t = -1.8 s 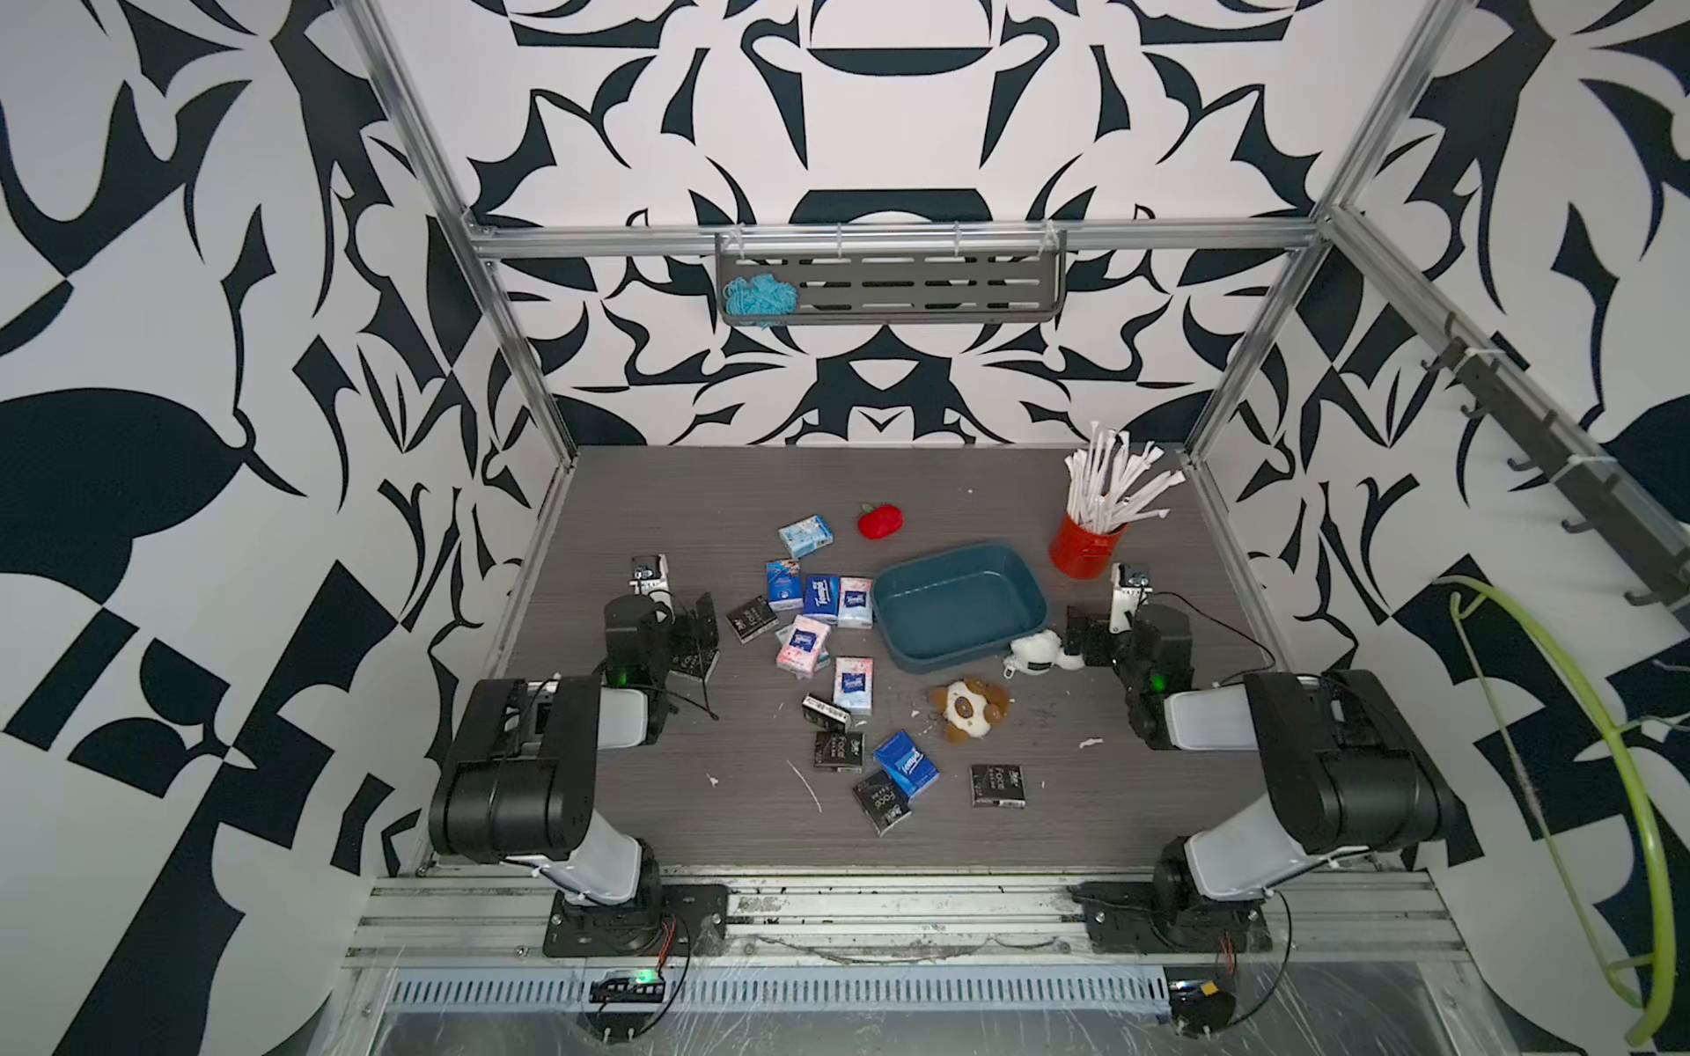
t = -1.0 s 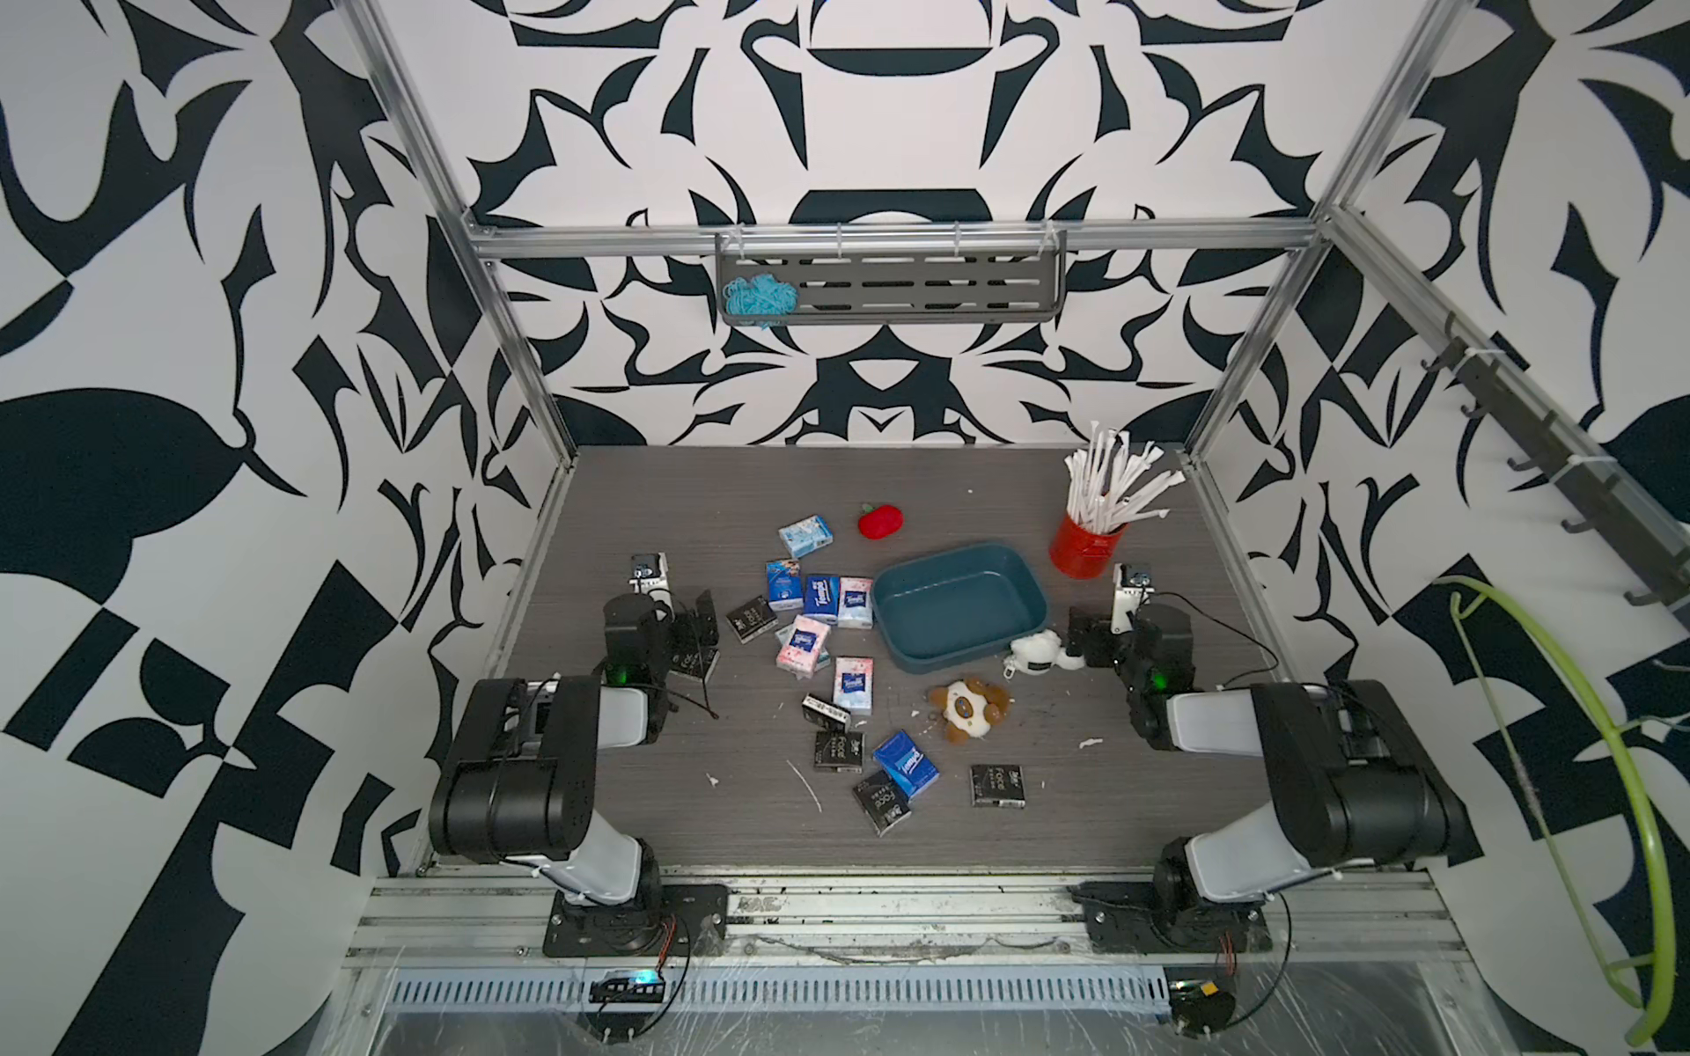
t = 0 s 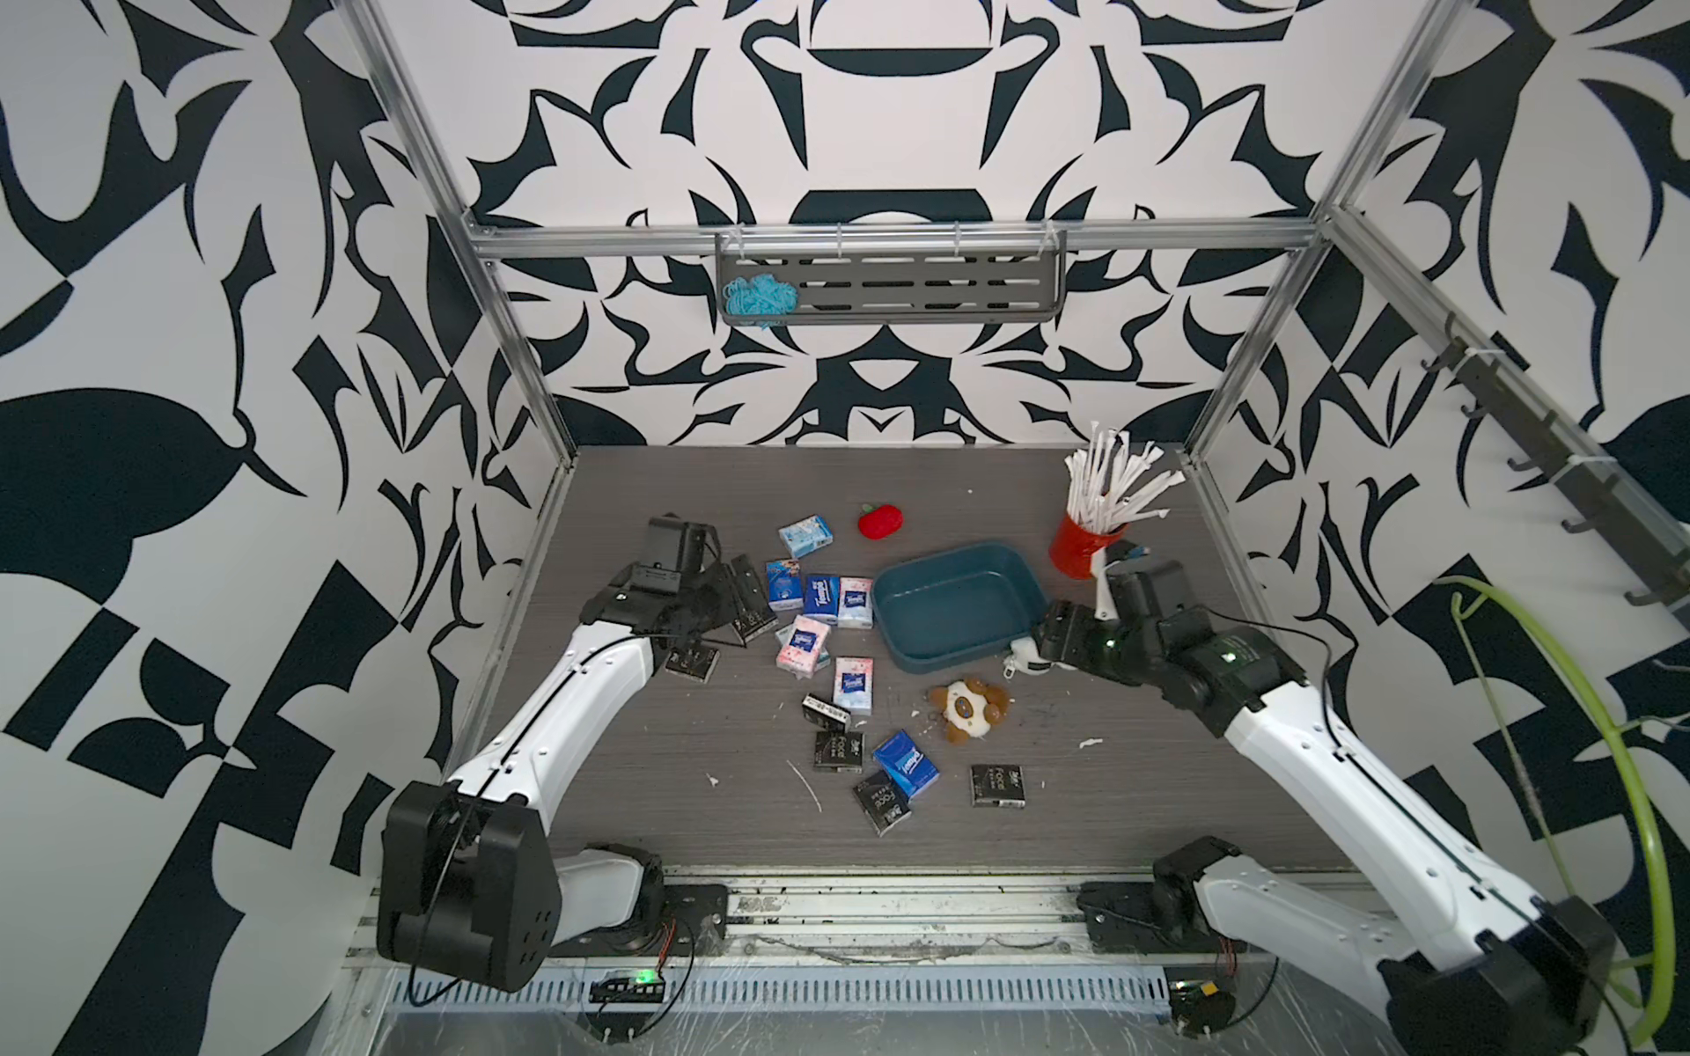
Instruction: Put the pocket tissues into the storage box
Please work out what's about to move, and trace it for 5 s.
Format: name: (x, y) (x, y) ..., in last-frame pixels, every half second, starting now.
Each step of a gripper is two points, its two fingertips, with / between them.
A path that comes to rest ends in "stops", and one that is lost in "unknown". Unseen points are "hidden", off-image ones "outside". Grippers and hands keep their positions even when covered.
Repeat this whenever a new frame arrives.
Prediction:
blue tissue pack: (906, 763) (906, 763) (906, 763) (906, 763) (906, 763) (906, 763) hidden (967, 671) (949, 637) (915, 626) (906, 624)
robot's left gripper: (699, 614)/(759, 583) (720, 695)/(777, 649) (711, 725)/(768, 675) (699, 748)/(754, 693) (697, 756)/(752, 700) (697, 756)/(752, 700) (699, 753)/(753, 697) (719, 716)/(777, 671) (763, 628)/(823, 598) (728, 653)/(789, 621) (723, 651)/(784, 617)
robot's right gripper: (1031, 626)/(1075, 641) (927, 746)/(973, 734) (874, 775)/(914, 744) (877, 785)/(915, 750) (879, 779)/(909, 750) (882, 769)/(912, 743) (897, 752)/(920, 733) (921, 694)/(949, 684) (923, 614)/(951, 611) (889, 610)/(914, 605) (874, 608)/(908, 599)

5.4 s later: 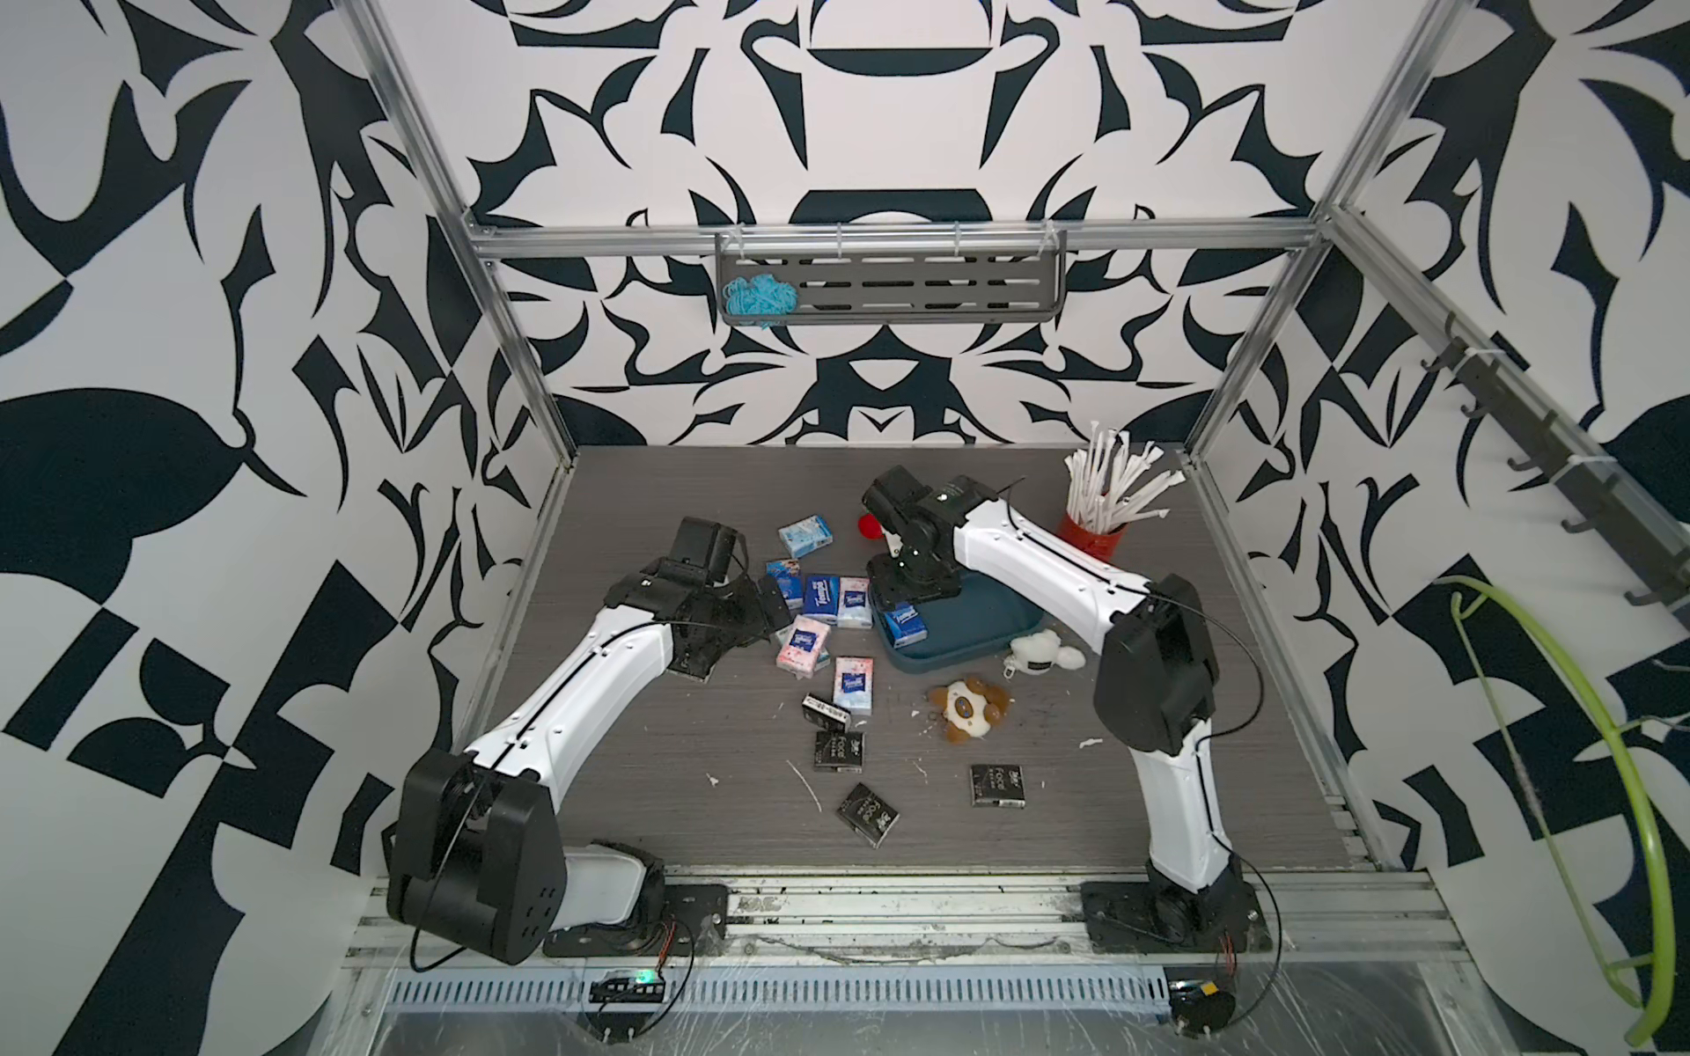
pink tissue pack: (803, 642) hidden (803, 644) (798, 650) (794, 655) (790, 657) (787, 656) (814, 627) (908, 600) stops
robot's left gripper: (728, 646)/(788, 613) (689, 671)/(743, 628) (670, 669)/(725, 625) (666, 672)/(723, 628) (669, 676)/(723, 630) (671, 684)/(725, 636) (669, 682)/(723, 634) (683, 685)/(735, 638) (726, 652)/(778, 609) (749, 639)/(802, 599) (740, 649)/(793, 608)
robot's right gripper: (876, 602)/(918, 593) (789, 657)/(847, 648) (777, 632)/(834, 639) (786, 622)/(828, 629) (793, 623)/(820, 626) (774, 647)/(813, 647) (783, 650)/(793, 650) (809, 612)/(818, 612) (923, 590)/(931, 591) (910, 612)/(917, 613) (892, 598)/(909, 600)

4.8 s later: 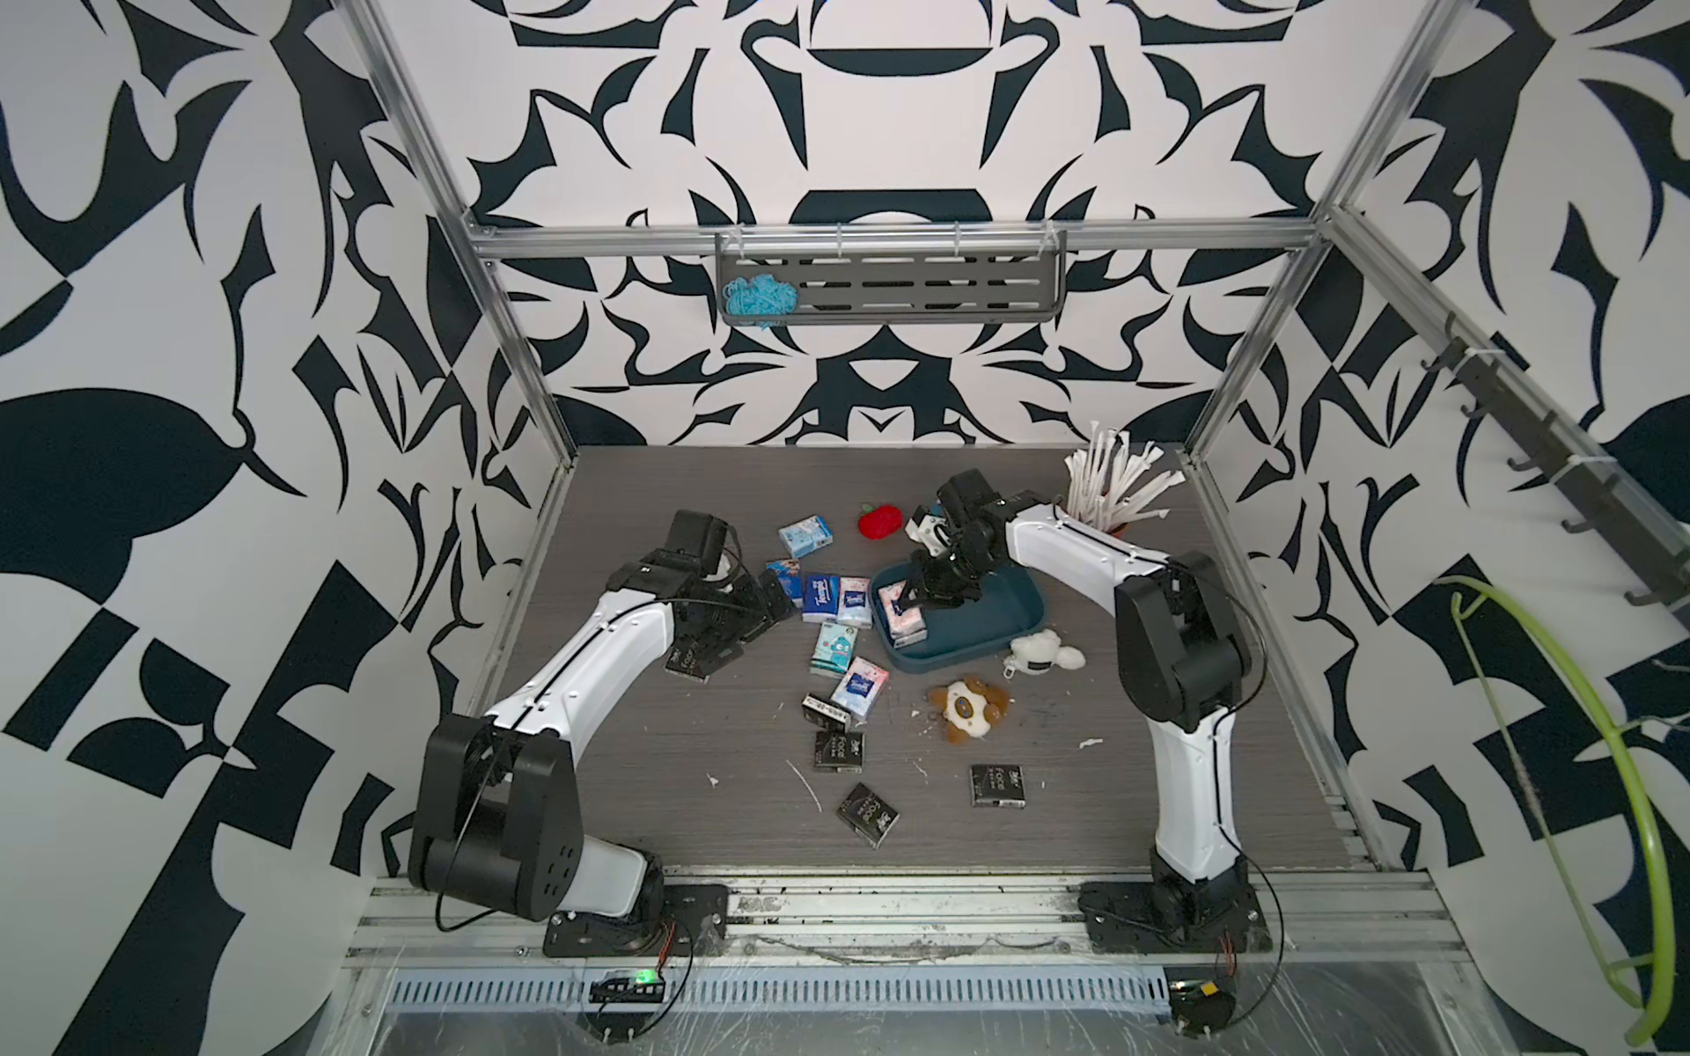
white and blue tissue pack: (858, 686) (858, 686) (858, 686) (856, 691) (853, 694) (853, 694) (871, 664) (892, 628) (936, 601) stops
robot's left gripper: (742, 650)/(795, 610) (741, 649)/(794, 608) (741, 669)/(796, 632) (729, 675)/(786, 642) (717, 673)/(776, 642) (712, 675)/(771, 644) (709, 670)/(769, 639) (725, 634)/(782, 601) (753, 606)/(806, 572) (758, 613)/(813, 581) (776, 632)/(837, 615)
robot's right gripper: (899, 602)/(908, 602) (896, 593)/(930, 593) (850, 648)/(915, 642) (830, 686)/(889, 693) (828, 676)/(877, 689) (843, 679)/(865, 685) (832, 672)/(852, 671) (864, 610)/(884, 607) (937, 572)/(955, 569) (925, 607)/(942, 603) (914, 593)/(950, 584)

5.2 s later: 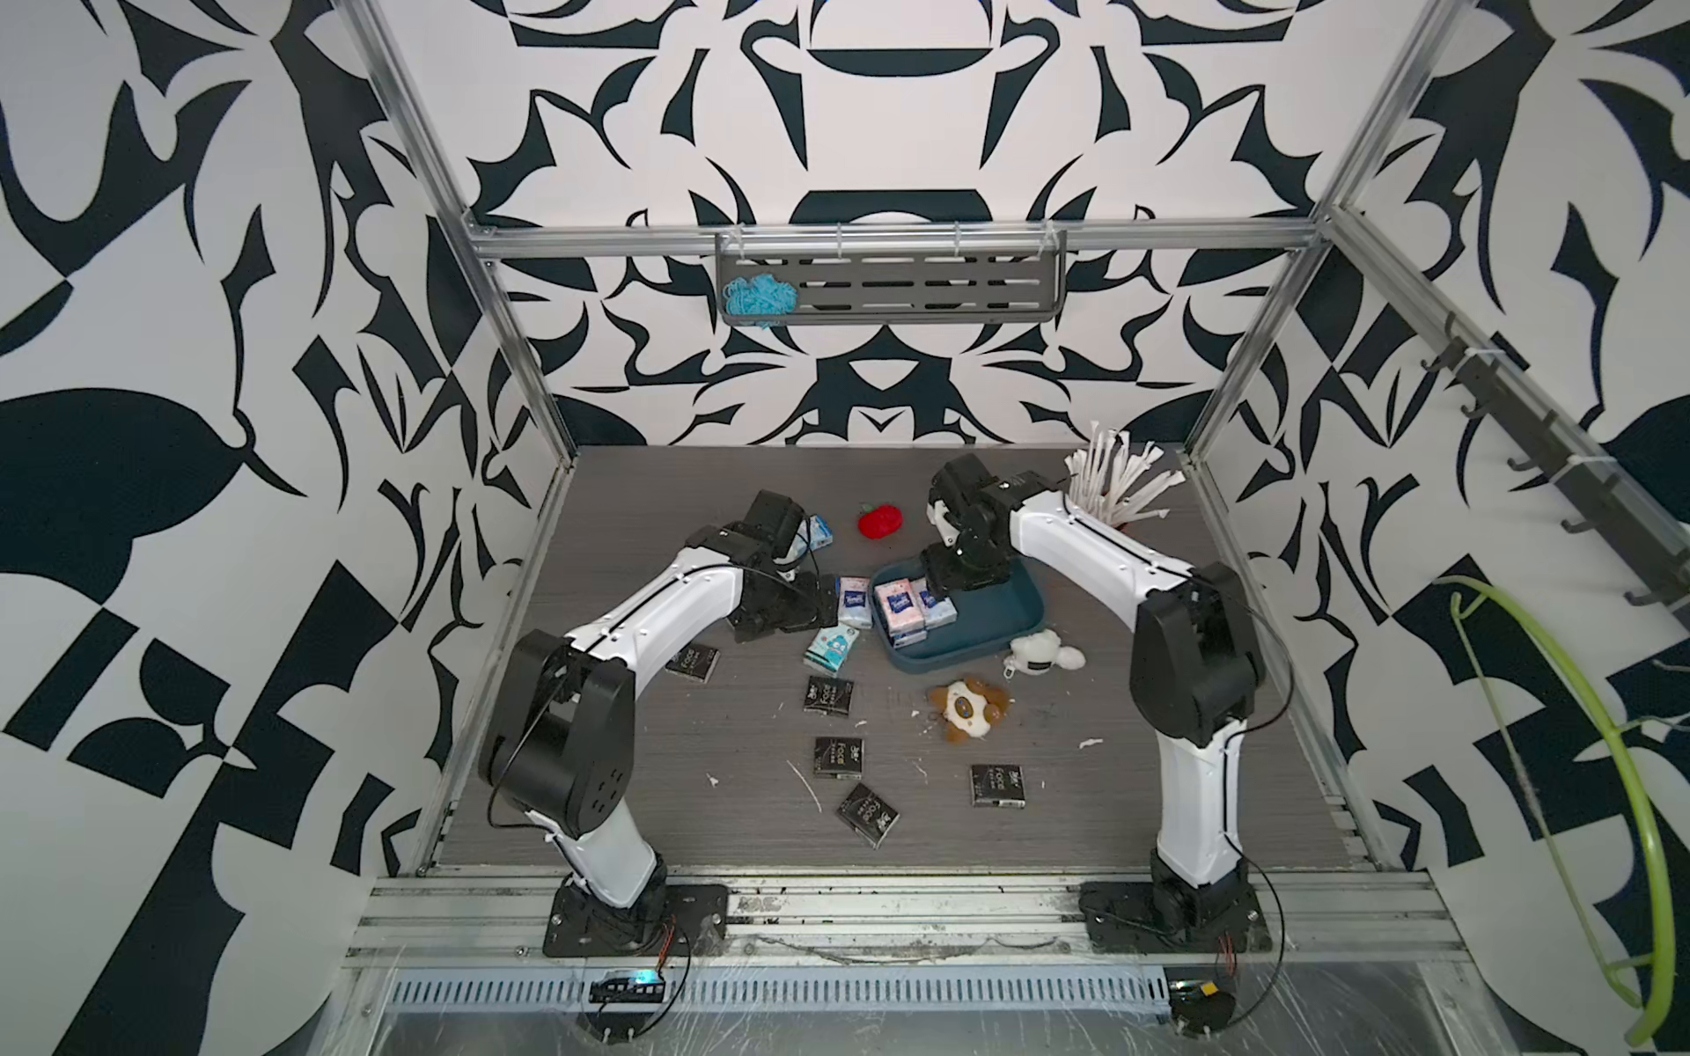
blue tissue pack: (903, 623) (903, 623) (903, 623) (903, 623) (905, 603) (907, 588) (915, 600) stops
pink tissue pack: (900, 607) (900, 607) (900, 607) (900, 607) (905, 586) (910, 570) (917, 581) stops
turquoise tissue pack: (832, 644) (832, 644) (832, 644) (832, 647) (829, 640) (830, 631) (847, 616) (919, 595) (956, 594) stops
white plush toy: (1043, 652) (1043, 652) (1043, 652) (1043, 652) (1043, 652) (1045, 658) (1054, 688) stops
robot's left gripper: (775, 631)/(837, 620) (793, 626)/(851, 635) (804, 637)/(855, 652) (828, 647)/(844, 651) (826, 638)/(840, 641) (822, 626)/(837, 628) (851, 608)/(866, 608) (928, 587)/(944, 589) (957, 586)/(973, 589) (957, 586)/(978, 589) (937, 582)/(980, 589)
robot's right gripper: (927, 587)/(965, 578) (967, 599)/(1013, 598) (1023, 603)/(1068, 617) (1024, 604)/(1065, 617) (1027, 594)/(1037, 597) (1042, 621)/(1048, 624) (1033, 650)/(1052, 659) (1045, 642)/(1078, 659) (1048, 633)/(1083, 650) (1042, 614)/(1078, 630) (1029, 610)/(1067, 623)

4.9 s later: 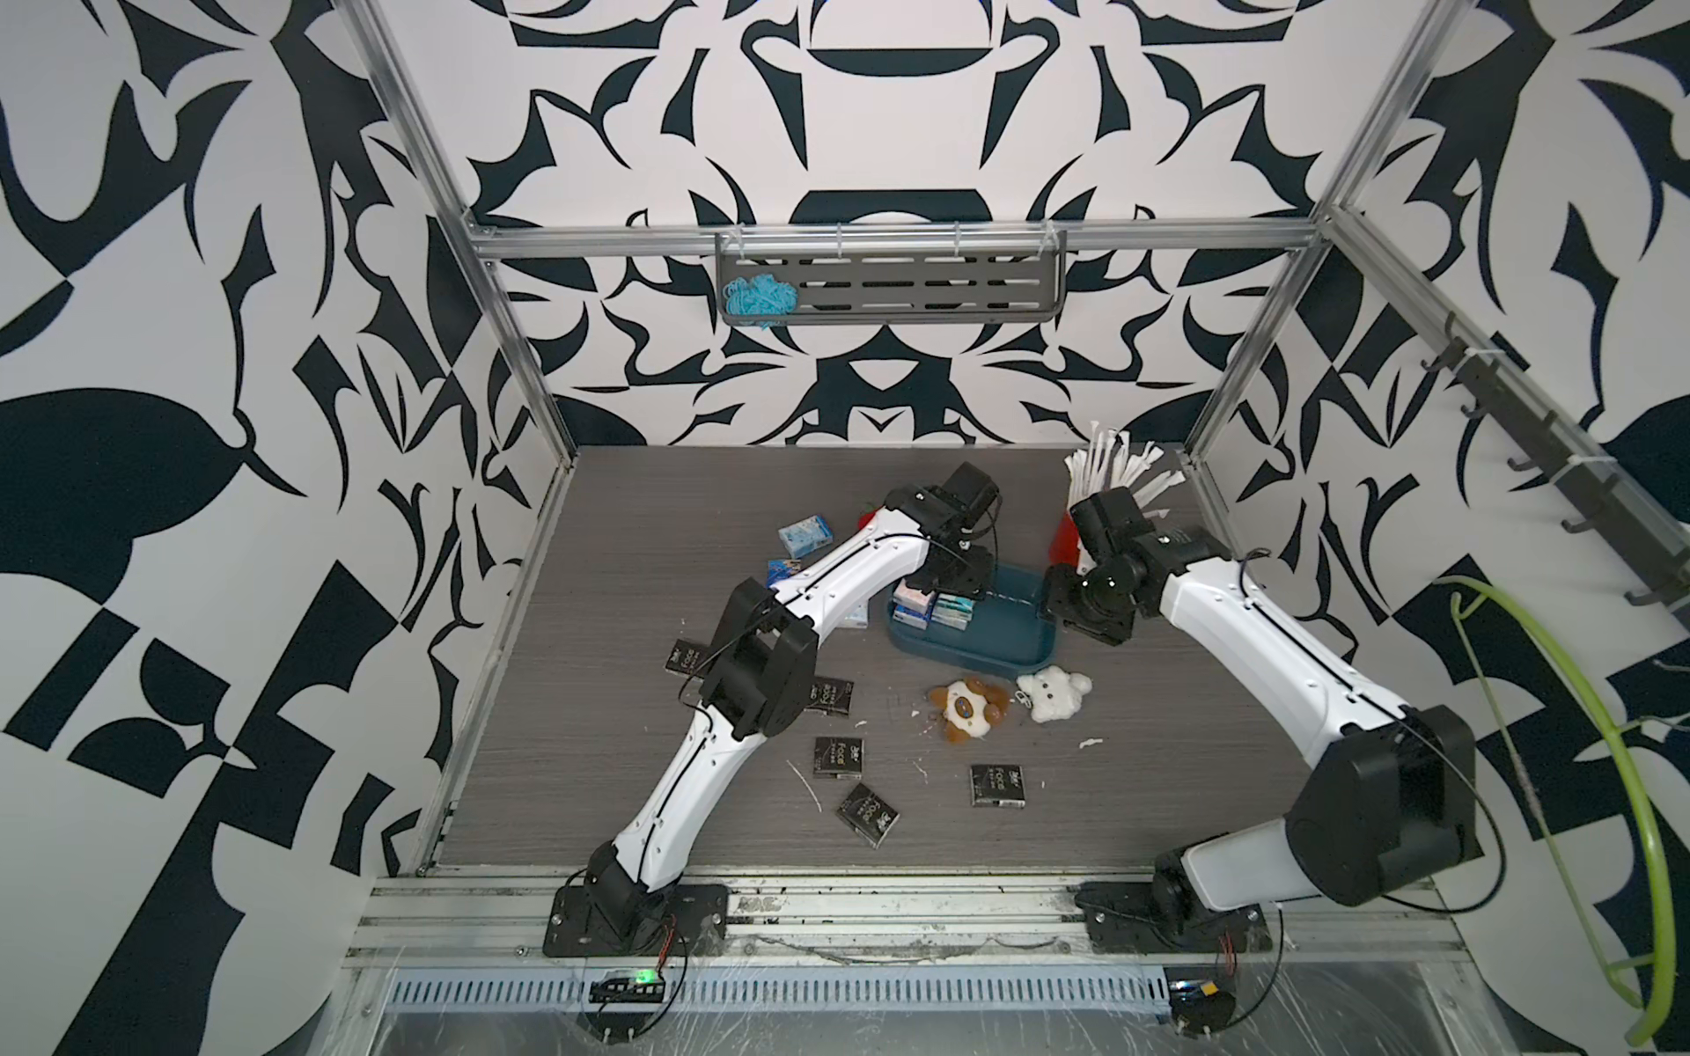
white and blue tissue pack: (850, 602) (850, 602) (850, 602) (850, 602) (850, 602) (852, 602) (869, 568) (967, 607) (1015, 610) stops
robot's left gripper: (938, 583)/(981, 591) (875, 564)/(922, 565) (740, 629)/(789, 618) (702, 644)/(751, 628) (699, 643)/(749, 627) (695, 640)/(745, 623) (713, 639)/(761, 621) (736, 630)/(780, 612) (739, 627)/(782, 608) (744, 608)/(787, 588) (750, 618)/(796, 599)
robot's right gripper: (1035, 609)/(1073, 624) (936, 608)/(976, 611) (841, 587)/(880, 587) (826, 580)/(865, 580) (829, 590)/(867, 590) (839, 596)/(861, 596) (853, 550)/(876, 552) (953, 587)/(976, 591) (1005, 595)/(1027, 602) (991, 599)/(1013, 604) (985, 598)/(1021, 604)

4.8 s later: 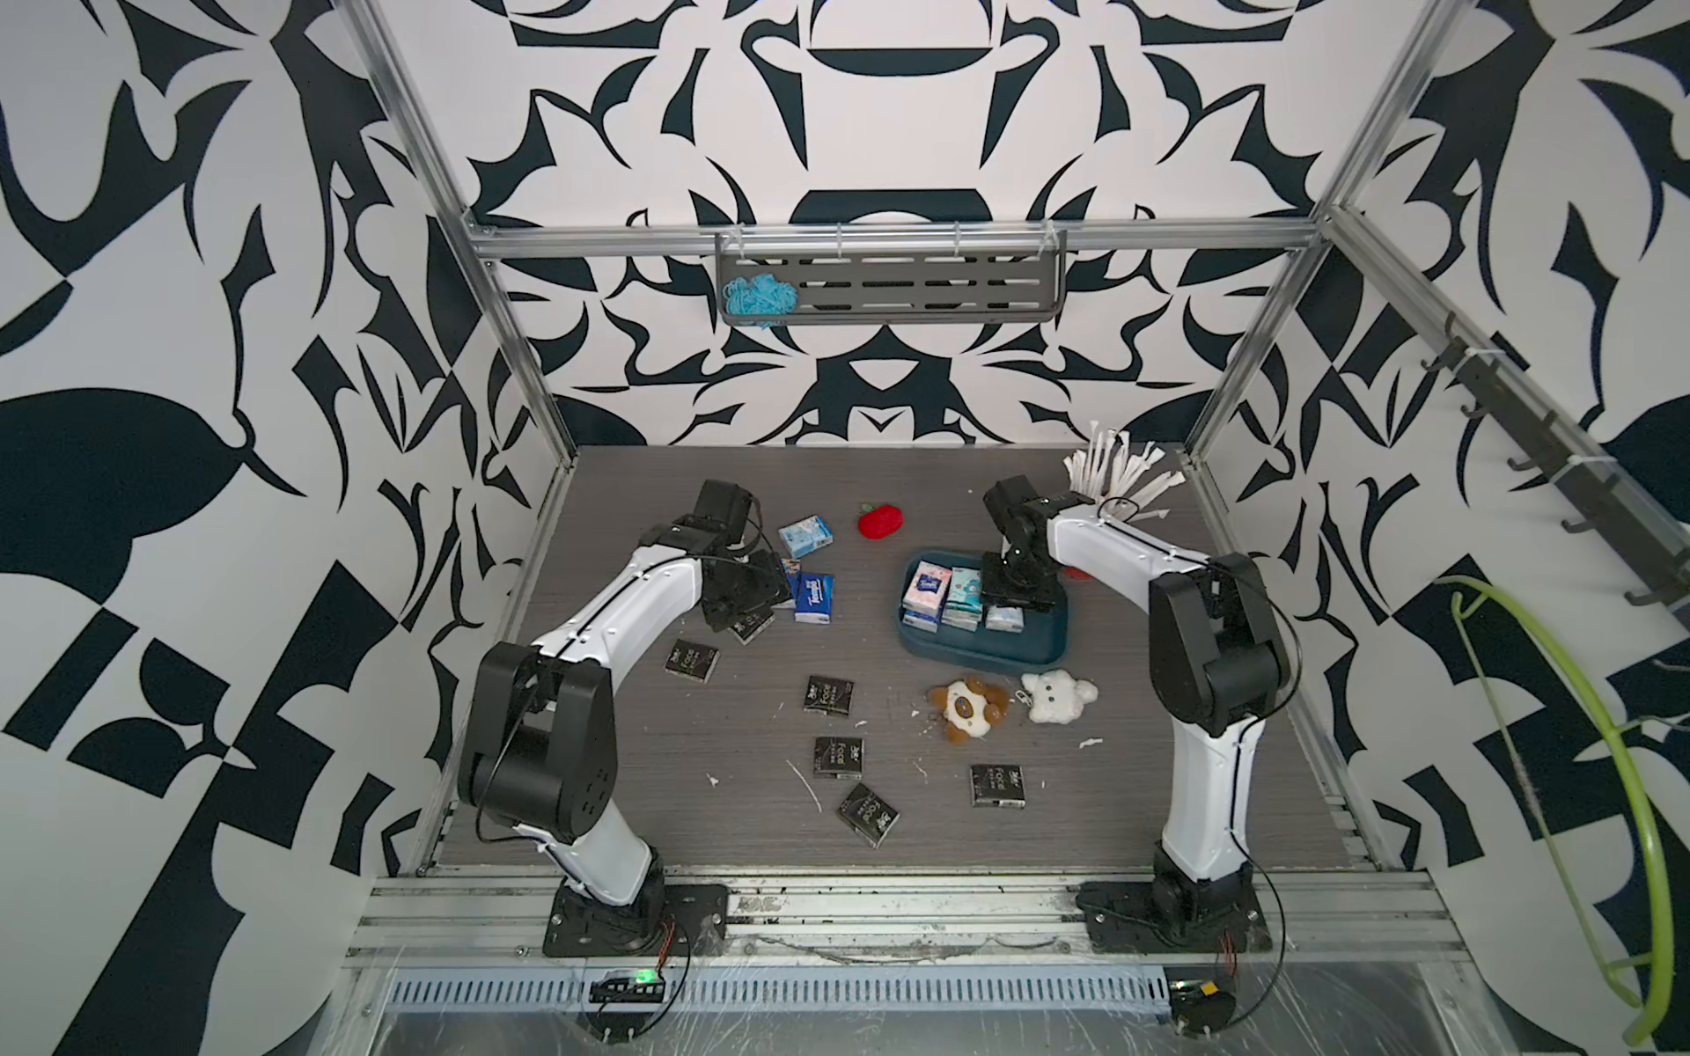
dark blue tissue pack: (813, 597) (813, 597) (813, 597) (813, 597) (813, 597) (813, 597) (818, 599) (826, 602) (902, 578) (993, 598) (1009, 602)
robot's left gripper: (747, 613)/(790, 594) (759, 602)/(806, 586) (791, 593)/(848, 581) (797, 583)/(849, 579) (801, 588)/(847, 585) (798, 594)/(848, 590) (806, 600)/(836, 598) (817, 599)/(840, 598) (886, 562)/(911, 560) (1002, 579)/(1028, 578) (1003, 590)/(1029, 590)
robot's right gripper: (986, 598)/(1017, 603) (989, 589)/(1026, 595) (997, 568)/(1040, 578) (998, 568)/(1040, 578) (1005, 564)/(1047, 574) (1004, 564)/(1045, 575) (1004, 563)/(1045, 574) (1017, 563)/(1059, 576) (1048, 592)/(1090, 612) (1074, 583)/(1107, 613) (1081, 583)/(1112, 615)

